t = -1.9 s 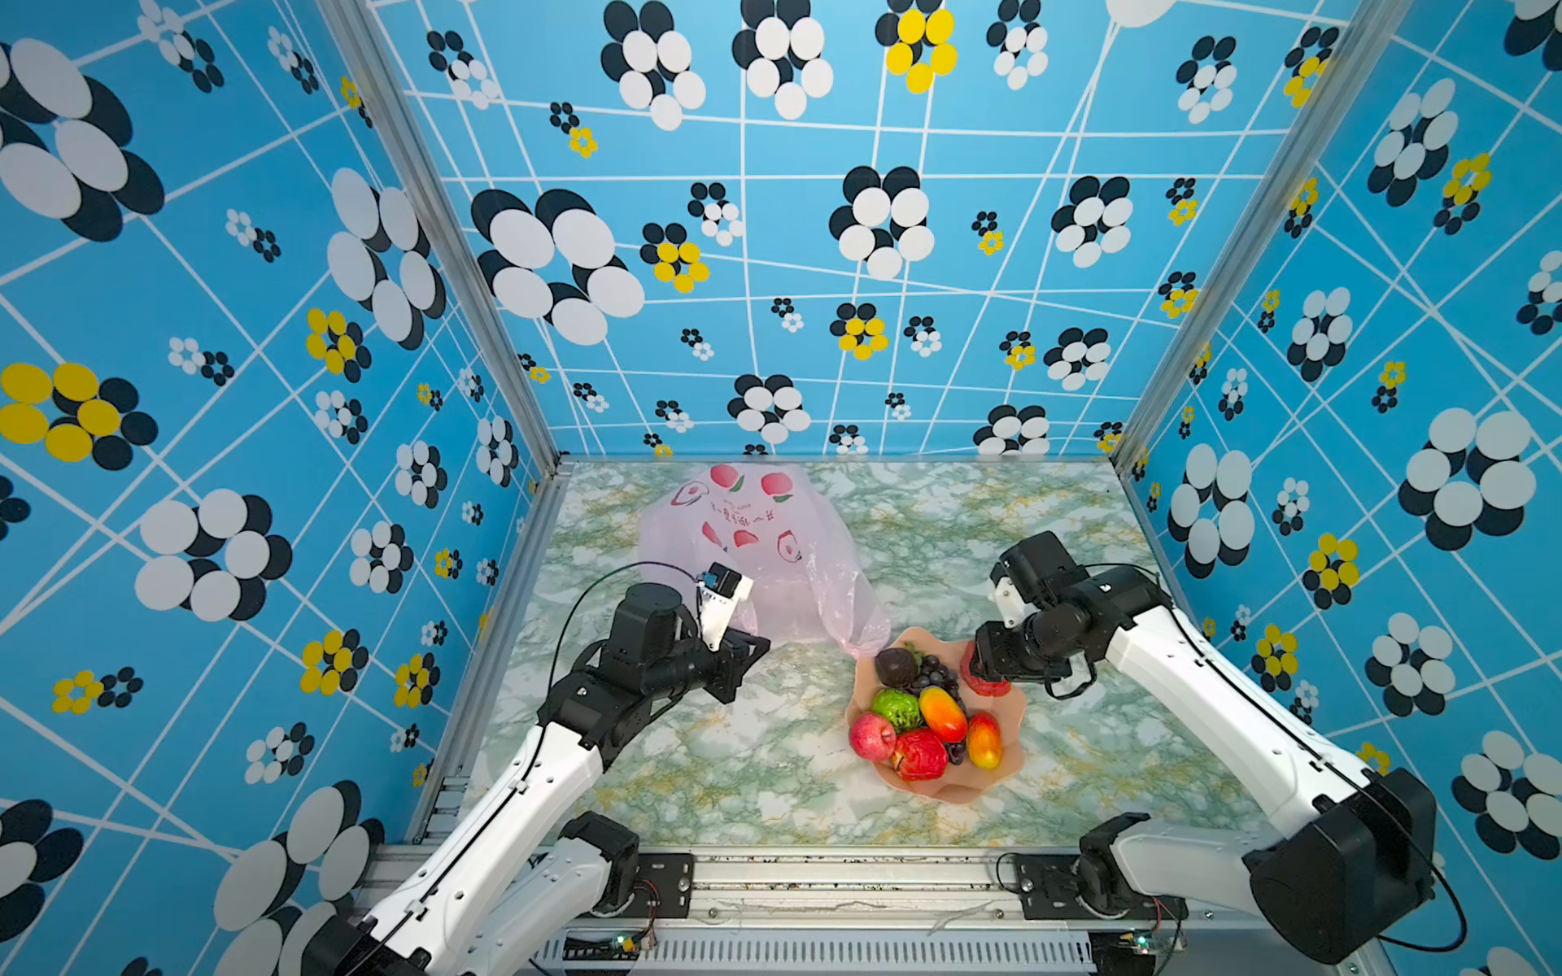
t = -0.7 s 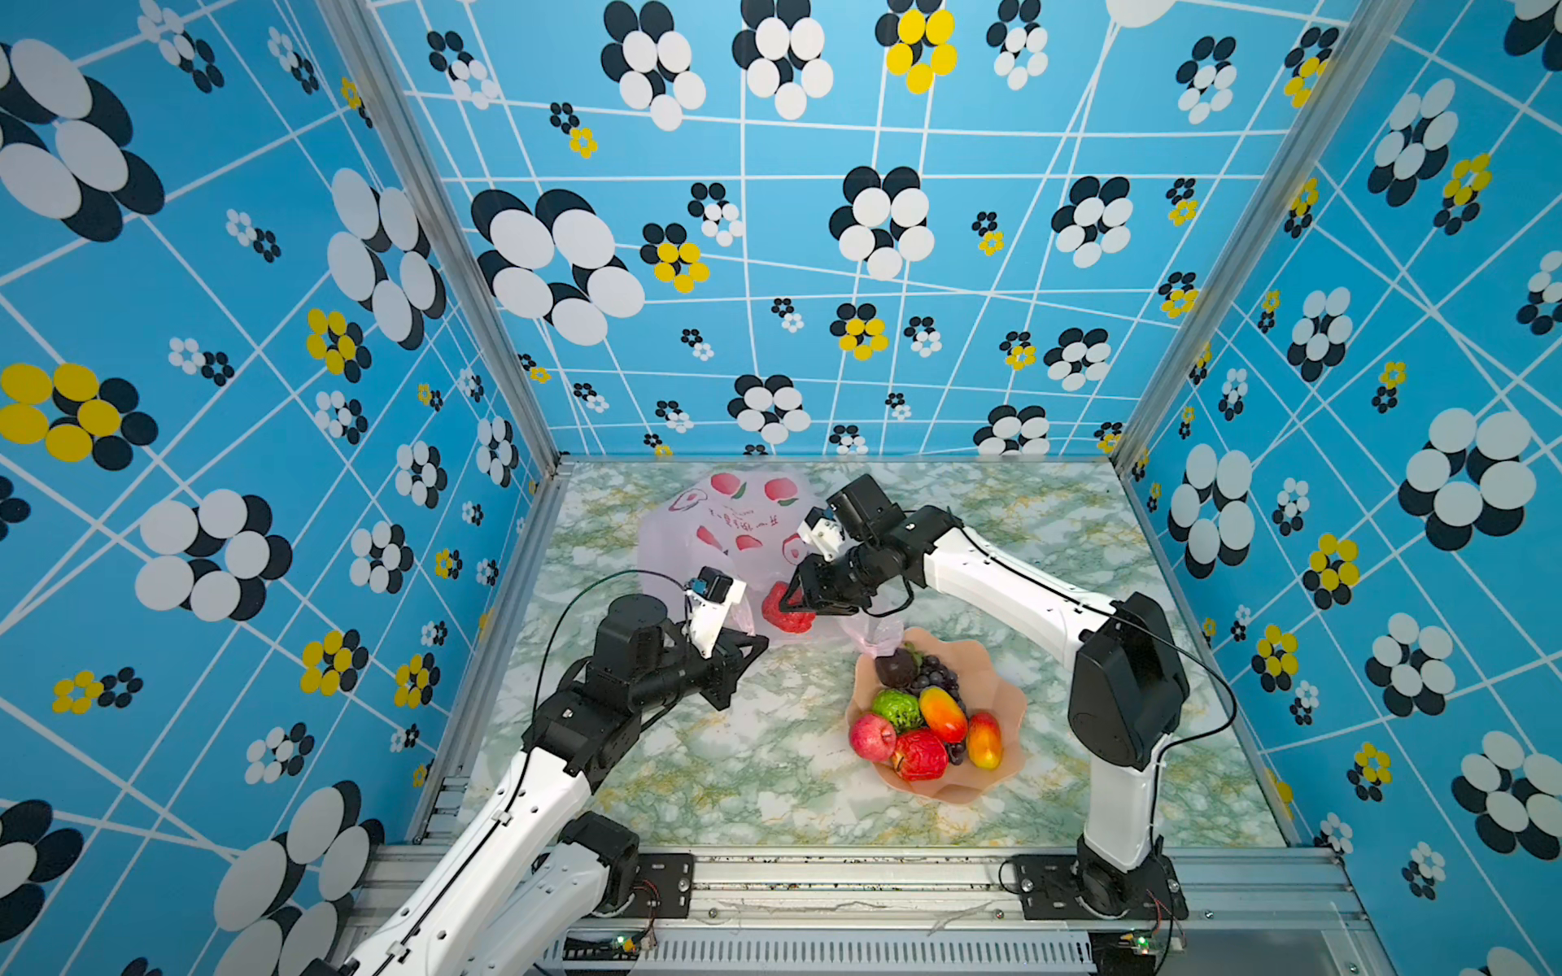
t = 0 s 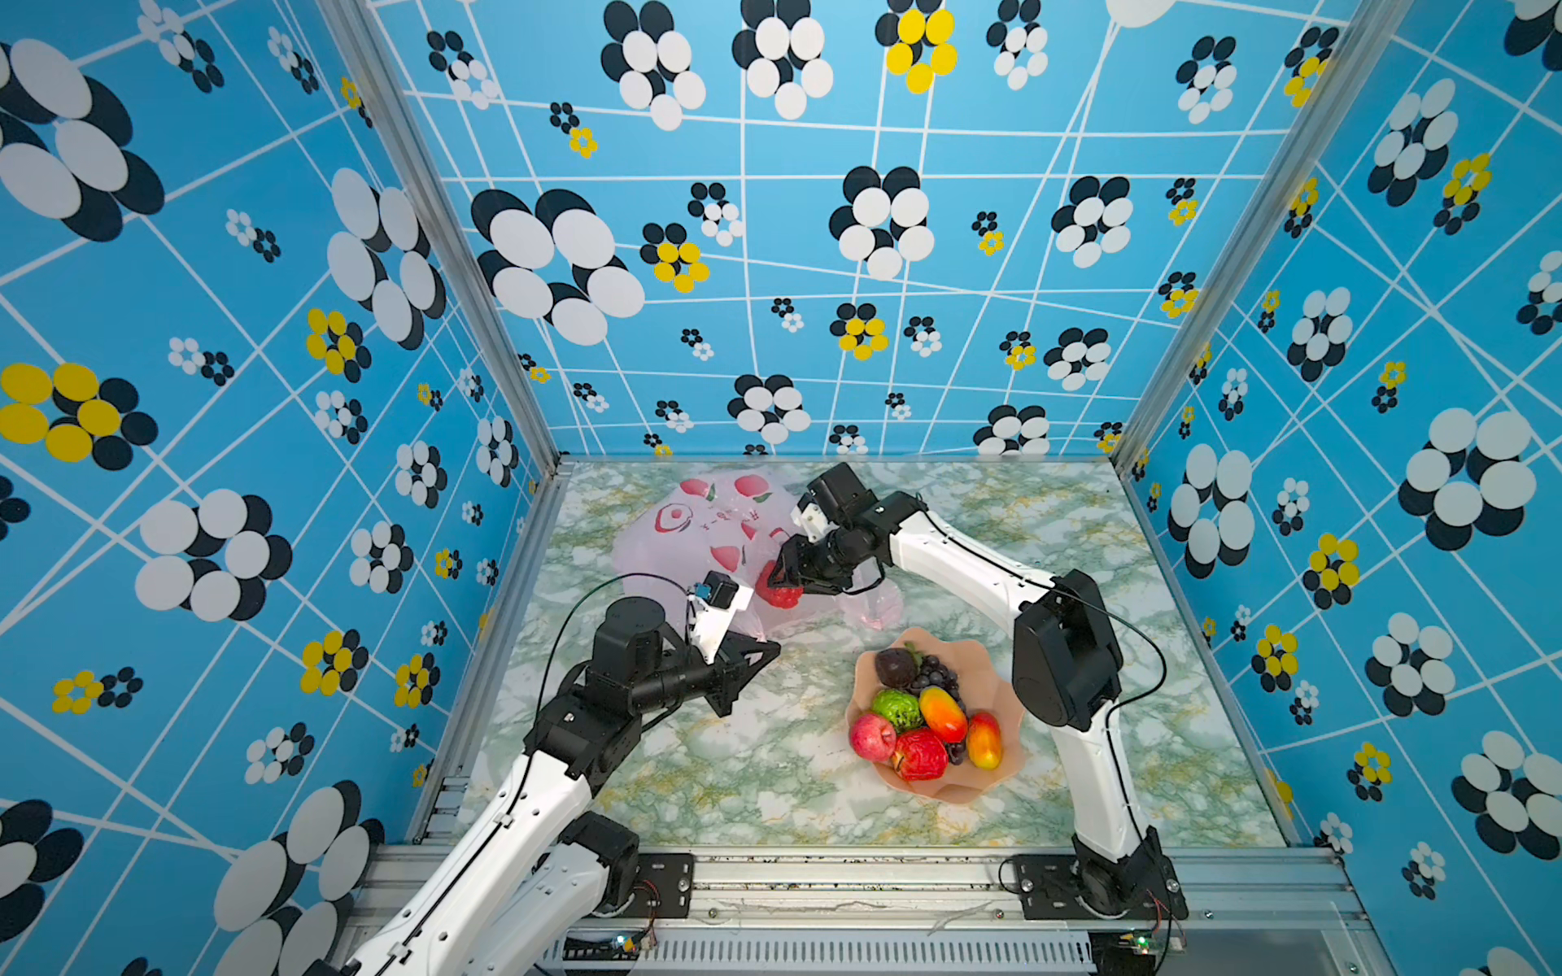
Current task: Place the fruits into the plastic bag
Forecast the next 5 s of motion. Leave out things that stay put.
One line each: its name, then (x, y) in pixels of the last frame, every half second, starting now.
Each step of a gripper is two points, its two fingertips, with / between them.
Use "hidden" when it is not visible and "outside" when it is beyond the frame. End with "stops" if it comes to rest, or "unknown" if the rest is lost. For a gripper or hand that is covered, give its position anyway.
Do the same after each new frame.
orange-red mango: (942, 712) (942, 712) (942, 712) (942, 712) (942, 712) (943, 713) (945, 715) (945, 714) (940, 693) (901, 660) (825, 632)
robot's left gripper: (781, 647)/(781, 647) (784, 650)/(784, 650) (775, 649)/(775, 650) (744, 654)/(745, 654) (730, 648)/(731, 648) stops
robot's right gripper: (770, 582)/(794, 588) (765, 521)/(800, 543) (778, 528)/(816, 553) (846, 570)/(899, 578) (920, 691)/(975, 682) (927, 715)/(974, 705) (924, 719)/(958, 711) (931, 719)/(958, 713) (939, 709)/(966, 704) (888, 660)/(911, 662) (797, 646)/(818, 649)

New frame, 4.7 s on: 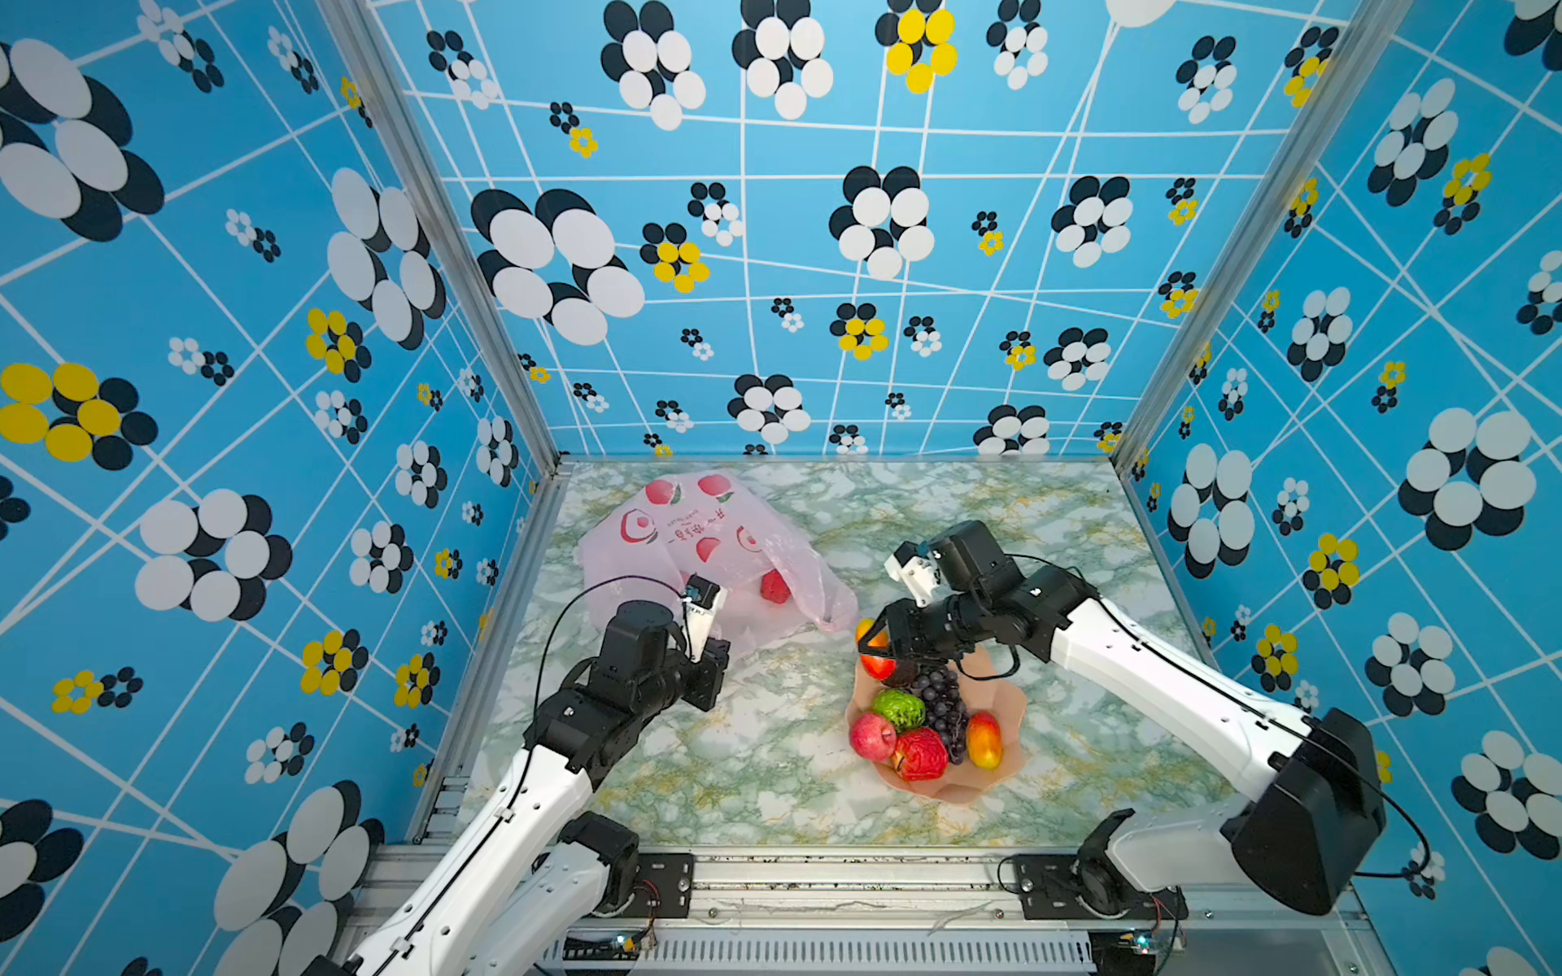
orange-red mango: (876, 647) (791, 622) hidden hidden hidden hidden hidden hidden hidden hidden hidden
robot's right gripper: (860, 648)/(882, 652) (756, 620)/(777, 623) (720, 621)/(741, 628) (686, 572)/(720, 589) (734, 560)/(772, 576) (831, 620)/(878, 620) (862, 707)/(915, 691) (849, 739)/(906, 710) (851, 740)/(901, 714) (859, 733)/(891, 718) (860, 719)/(890, 706)

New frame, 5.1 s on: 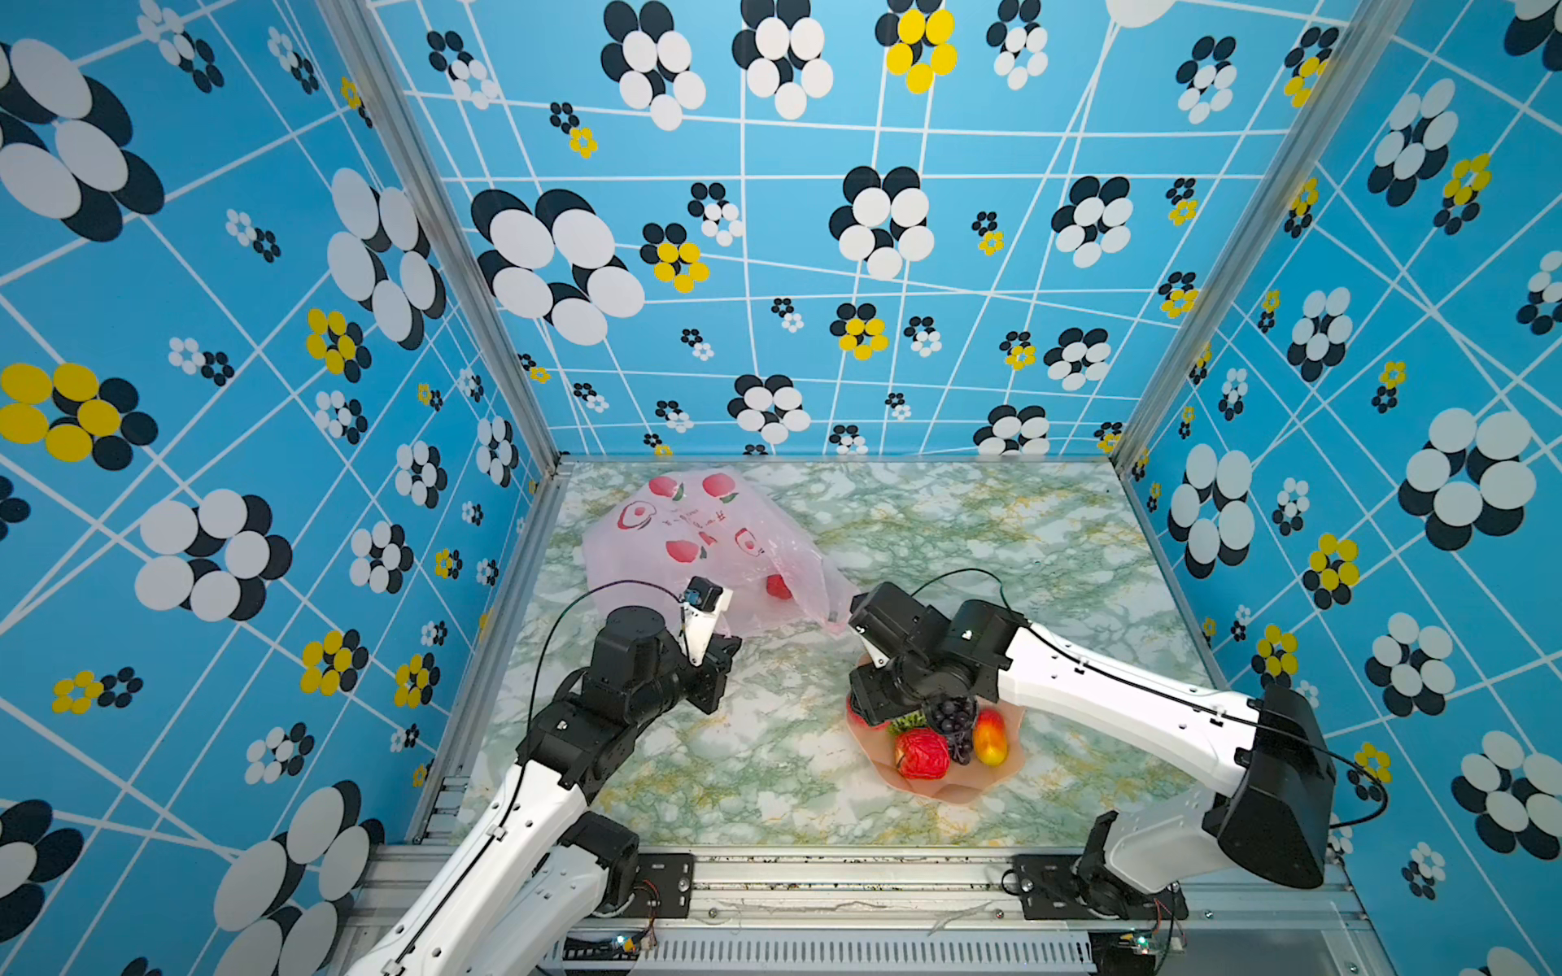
robot's right gripper: (854, 705)/(884, 694) (723, 602)/(749, 600) (691, 595)/(732, 600) (714, 557)/(759, 561) (880, 568)/(937, 564) (900, 680)/(959, 674) (892, 722)/(948, 716) (898, 740)/(948, 737) stops

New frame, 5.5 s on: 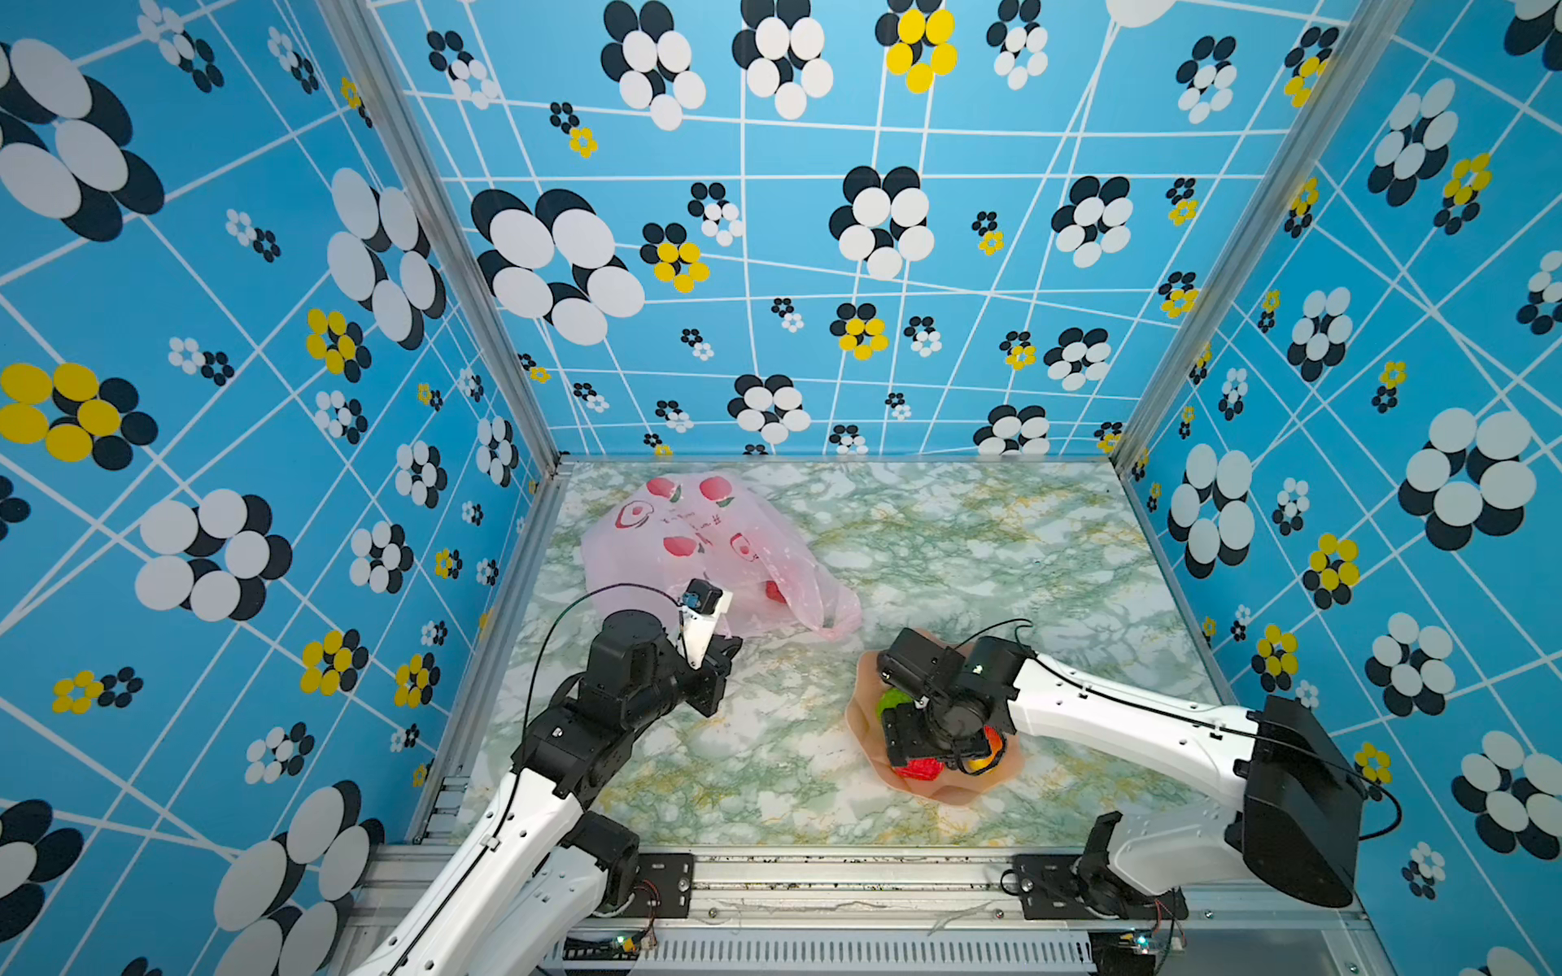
red strawberry-like fruit: (915, 756) (918, 756) (925, 727) (829, 674) (767, 636) hidden hidden hidden hidden hidden hidden
robot's right gripper: (891, 754)/(946, 749) (901, 752)/(939, 749) (916, 723)/(951, 723) (827, 676)/(857, 678) (748, 632)/(776, 630) (716, 594)/(768, 594) (787, 590)/(841, 592) (820, 743)/(868, 740) (839, 737)/(893, 742) (959, 692)/(1021, 720) (950, 726)/(1006, 739)

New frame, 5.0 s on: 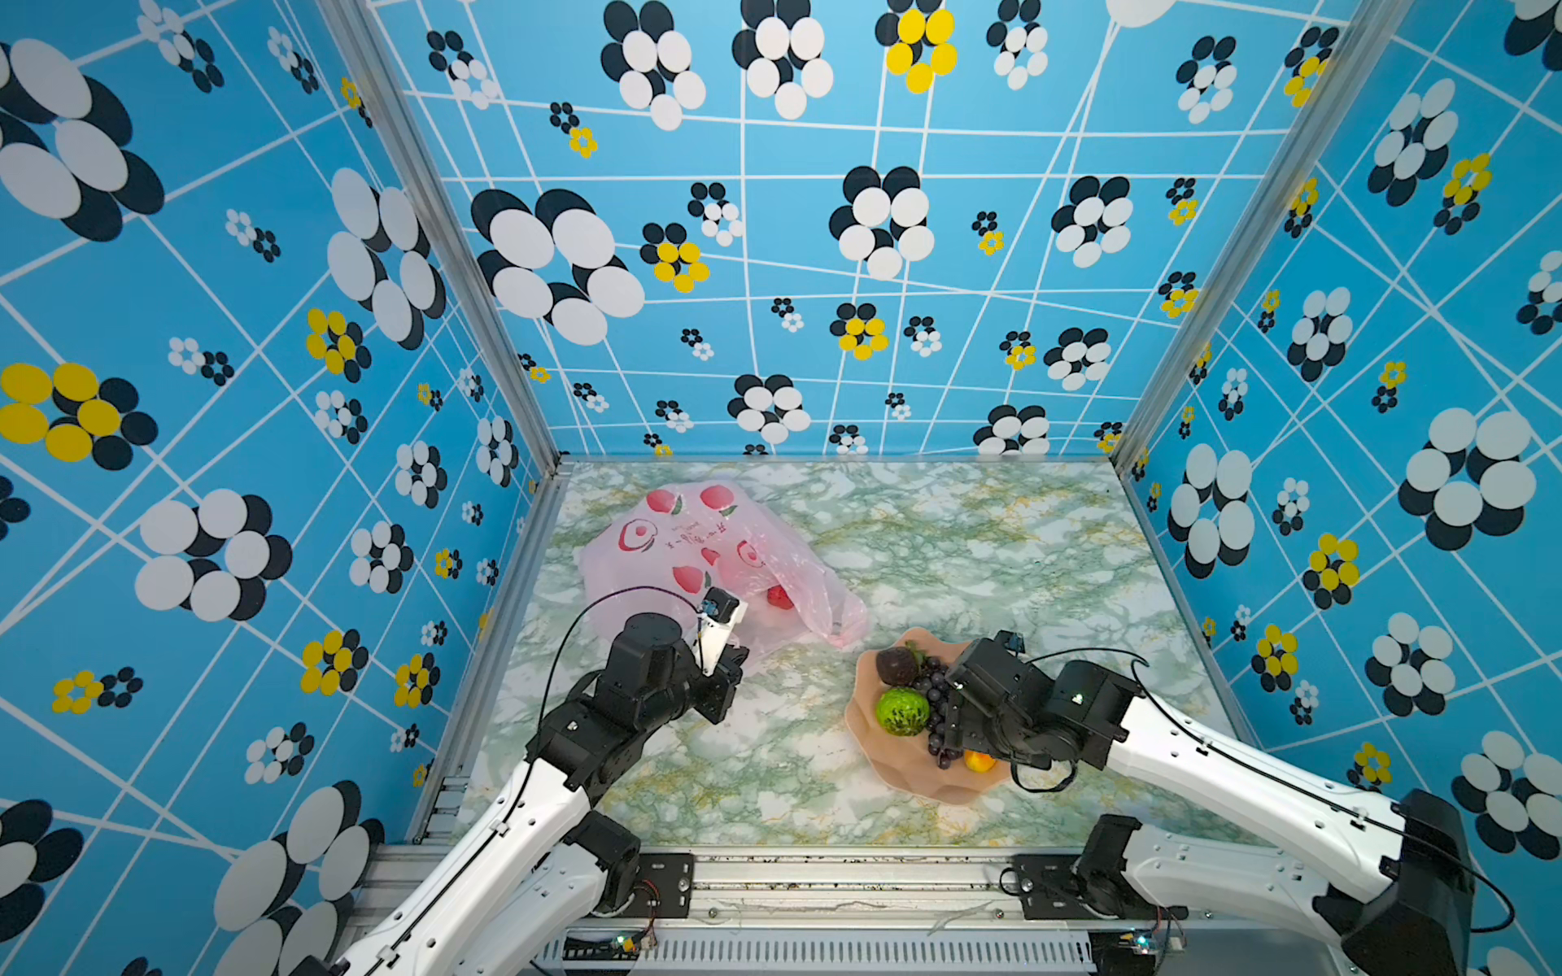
red-yellow mango: (981, 744) (979, 744) (971, 740) (971, 737) (972, 737) (976, 732) (981, 720) (862, 642) (744, 647) (732, 610) (744, 567)
robot's right gripper: (950, 726)/(1006, 739) (951, 740)/(1002, 751) (953, 742)/(991, 750) (965, 740)/(984, 745) (962, 735)/(999, 742) (954, 738)/(994, 744) (962, 717)/(991, 722) (846, 646)/(868, 651) (731, 653)/(750, 658) (704, 629)/(720, 637) (728, 557)/(747, 565)

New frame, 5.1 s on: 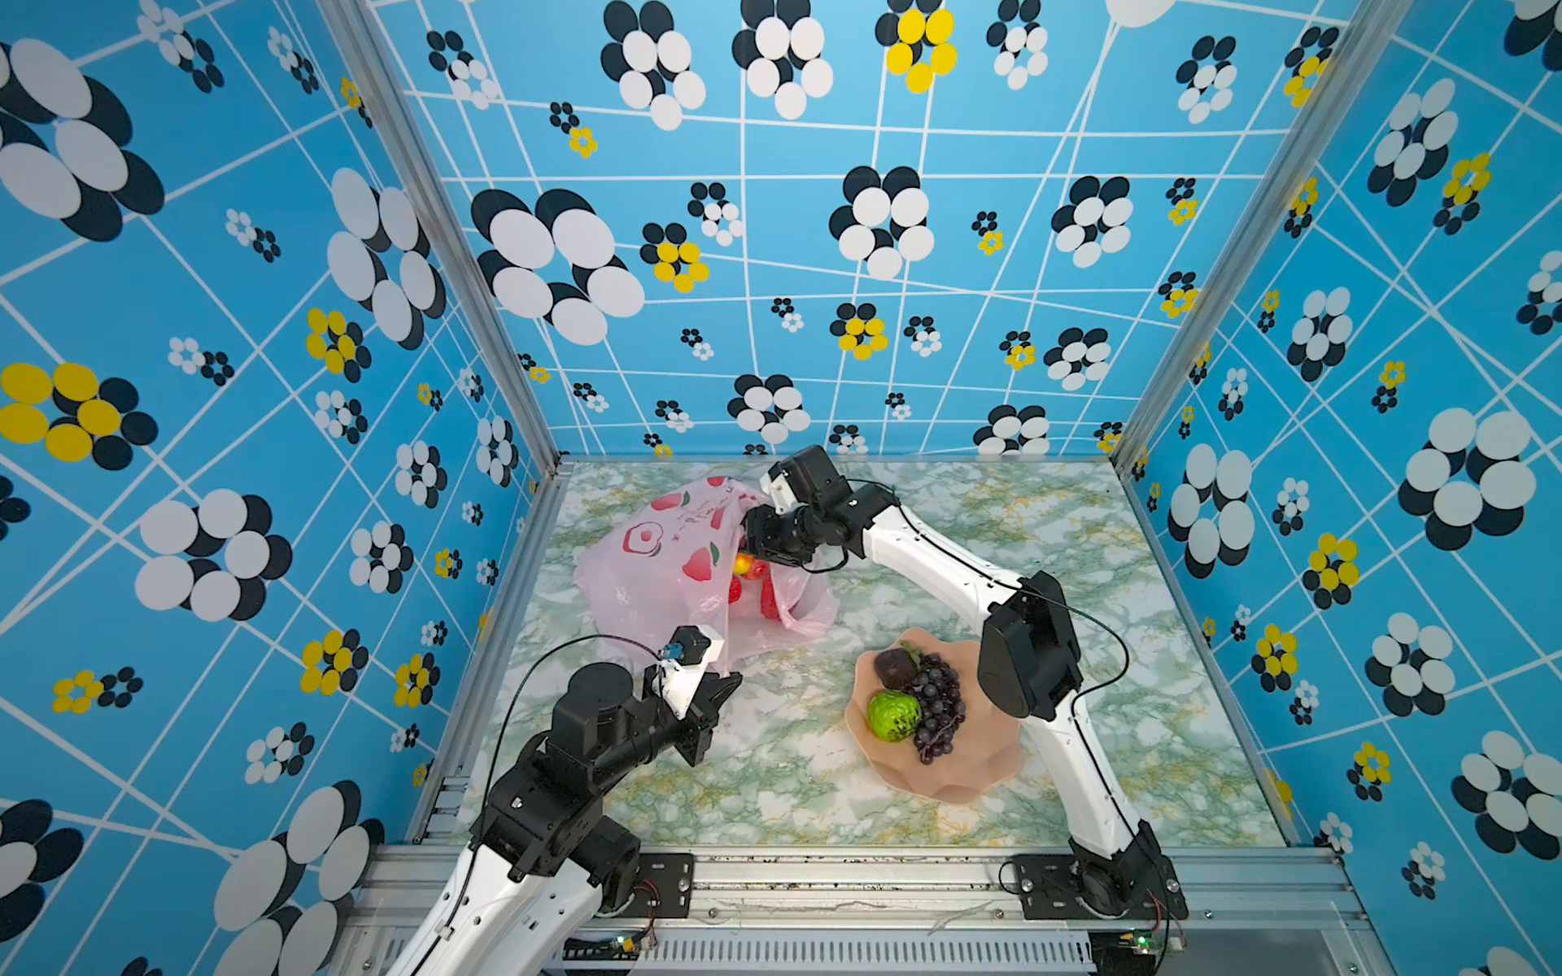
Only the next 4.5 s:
bumpy green fruit: (891, 715) (891, 715) (891, 715) (891, 715) (891, 715) (891, 715) (893, 717) (896, 717) (910, 703) (868, 643)
dark brown round fruit: (896, 666) (896, 666) (896, 666) hidden hidden hidden hidden hidden (893, 688) (896, 713)
robot's left gripper: (743, 680)/(743, 680) (735, 675)/(736, 676) (727, 668)/(727, 668) stops
robot's right gripper: (729, 545)/(755, 553) (741, 546)/(786, 556) (774, 573)/(819, 582) (863, 633)/(920, 624) (880, 712)/(929, 695) (872, 721)/(918, 704) (871, 724)/(919, 707) (879, 724)/(920, 710) (899, 701)/(936, 708) (881, 631)/(902, 652)

